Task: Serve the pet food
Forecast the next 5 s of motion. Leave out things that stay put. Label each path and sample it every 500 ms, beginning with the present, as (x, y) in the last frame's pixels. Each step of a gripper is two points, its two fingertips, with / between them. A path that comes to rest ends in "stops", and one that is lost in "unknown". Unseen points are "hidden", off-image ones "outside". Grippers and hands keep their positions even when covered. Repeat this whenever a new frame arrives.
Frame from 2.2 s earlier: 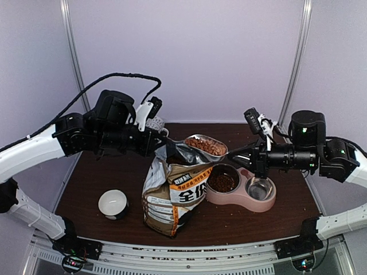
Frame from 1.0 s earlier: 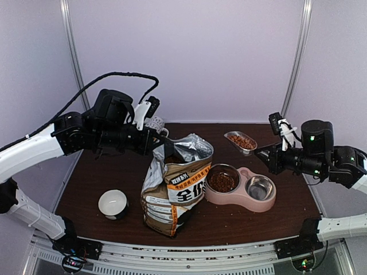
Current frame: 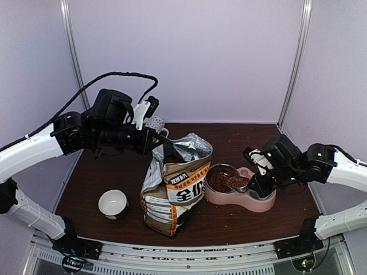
metal scoop: (239, 184) (239, 180) (241, 176) (244, 170) (235, 141) (217, 155) (208, 168) (196, 176) (187, 180) (186, 179) (187, 176)
robot's left gripper: (162, 139)/(162, 139) (160, 139)/(160, 139) (159, 139)/(159, 139) (159, 140)/(159, 140) (162, 141)/(162, 141) (170, 142)/(170, 142) (181, 145)/(181, 145) (184, 145)/(184, 145) (179, 143)/(179, 143) (180, 143)/(180, 143) (177, 142)/(177, 142)
robot's right gripper: (250, 186)/(250, 185) (247, 181)/(248, 180) (249, 178)/(250, 177) (253, 171)/(254, 170) (255, 139)/(255, 138) (236, 155)/(236, 154) (219, 165)/(220, 164) (204, 183)/(205, 182) (191, 179)/(192, 178) (188, 175)/(189, 174) (189, 171)/(190, 171)

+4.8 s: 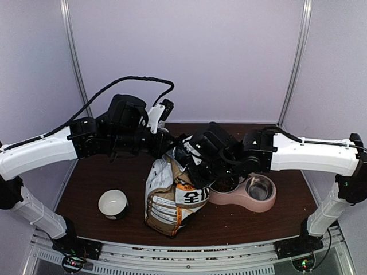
metal scoop: (185, 179) (190, 173) (196, 168) (200, 168) (202, 169) (202, 167) (202, 165) (204, 161) (209, 156) (212, 137) (210, 124)
robot's left gripper: (178, 142)/(178, 142) (176, 141)/(176, 141) (174, 140)/(174, 140) (172, 140)/(172, 140) (173, 140)/(173, 140) (173, 140)/(173, 140) (174, 141)/(175, 142) (163, 108)/(175, 115) (162, 111)/(174, 119) (171, 118)/(178, 131) (176, 115)/(181, 120)
robot's right gripper: (188, 173)/(189, 173) (189, 169)/(190, 168) (202, 168)/(203, 167) (213, 170)/(214, 170) (217, 171)/(217, 170) (216, 171)/(217, 171) (216, 169)/(217, 168) (217, 164)/(218, 162) (223, 157)/(223, 156) (228, 137)/(228, 136) (229, 128)/(229, 127)

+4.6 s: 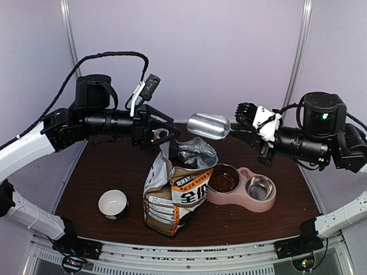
metal scoop: (213, 127) (209, 123) (207, 123) (202, 121) (194, 112) (190, 115) (189, 119) (192, 121) (197, 126) (209, 143) (203, 154)
robot's left gripper: (174, 121)/(181, 133) (179, 114)/(182, 116) (187, 117)/(187, 117) (187, 116)/(187, 116) (173, 109)/(173, 109) (167, 111)/(168, 111) (167, 114)/(167, 114) (168, 115)/(168, 115) (159, 114)/(166, 117) (157, 142)/(172, 146) (171, 149)/(171, 149)
robot's right gripper: (230, 131)/(231, 130) (229, 127)/(230, 125) (227, 131)/(227, 129) (227, 140)/(233, 122) (233, 120)/(247, 104) (217, 116)/(220, 117) (211, 123)/(213, 124) (209, 123)/(210, 124) (218, 127)/(219, 127) (229, 143)/(230, 142) (212, 155)/(214, 153)

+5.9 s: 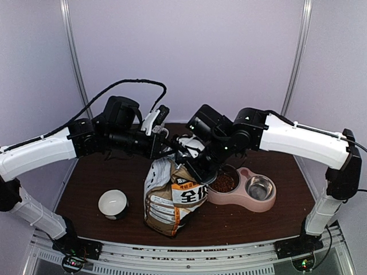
metal scoop: (193, 172) (191, 176) (189, 179) (190, 178) (187, 177) (188, 172) (193, 163) (195, 152) (196, 147) (195, 138) (195, 134)
robot's left gripper: (177, 150)/(177, 150) (175, 149)/(175, 149) (177, 153)/(177, 153) (177, 152)/(177, 152) (172, 152)/(172, 152) (167, 151)/(167, 151) (165, 151)/(165, 151) (164, 150)/(164, 150) (148, 134)/(162, 141) (162, 127)/(171, 145) (175, 132)/(177, 140)
robot's right gripper: (184, 181)/(186, 180) (196, 170)/(197, 169) (188, 180)/(189, 179) (182, 184)/(183, 183) (180, 188)/(180, 187) (197, 177)/(198, 177) (207, 165)/(207, 166) (213, 155)/(213, 156) (215, 147)/(215, 148) (217, 143)/(217, 144) (218, 141)/(218, 142)

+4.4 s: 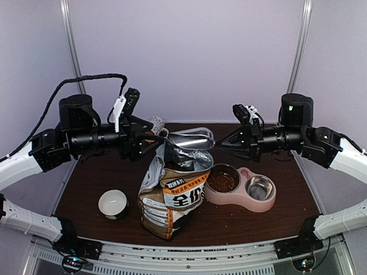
metal scoop: (196, 140) (195, 134) (195, 135) (193, 137) (191, 146) (190, 149) (190, 149) (190, 151) (190, 151) (208, 149) (204, 160)
robot's left gripper: (154, 126)/(164, 140) (171, 130)/(175, 141) (177, 132)/(178, 137) (178, 132)/(178, 132) (174, 145)/(175, 145) (174, 150)/(175, 150) (174, 151)/(175, 151) (174, 152)/(175, 152) (174, 152)/(175, 152) (149, 126)/(160, 124) (154, 147)/(172, 150)
robot's right gripper: (215, 146)/(216, 147) (218, 141)/(218, 142) (218, 141)/(218, 142) (217, 143)/(217, 145) (223, 136)/(222, 138) (217, 153)/(220, 145) (211, 160)/(213, 155) (211, 160)/(212, 158) (211, 159)/(212, 158) (228, 157)/(229, 155) (222, 165)/(223, 163)

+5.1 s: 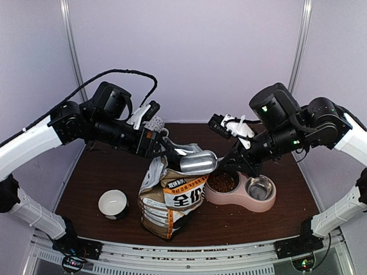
metal scoop: (203, 162) (199, 168) (197, 172) (192, 182) (183, 187) (182, 186) (182, 183) (188, 174) (192, 166) (193, 157) (194, 156)
robot's left gripper: (156, 148)/(170, 151) (167, 156)/(177, 158) (174, 159)/(174, 159) (178, 162)/(178, 162) (177, 161)/(177, 161) (177, 161)/(177, 161) (175, 160)/(175, 160) (168, 157)/(168, 157) (165, 156)/(165, 156) stops
robot's right gripper: (221, 165)/(222, 162) (211, 179)/(212, 177) (215, 180)/(216, 178) (213, 186)/(214, 185) (192, 189)/(193, 188) (184, 191)/(185, 189) (182, 187)/(184, 186) (203, 178)/(204, 177) (213, 174)/(213, 173) (210, 171)/(211, 170) (216, 164)/(216, 163)

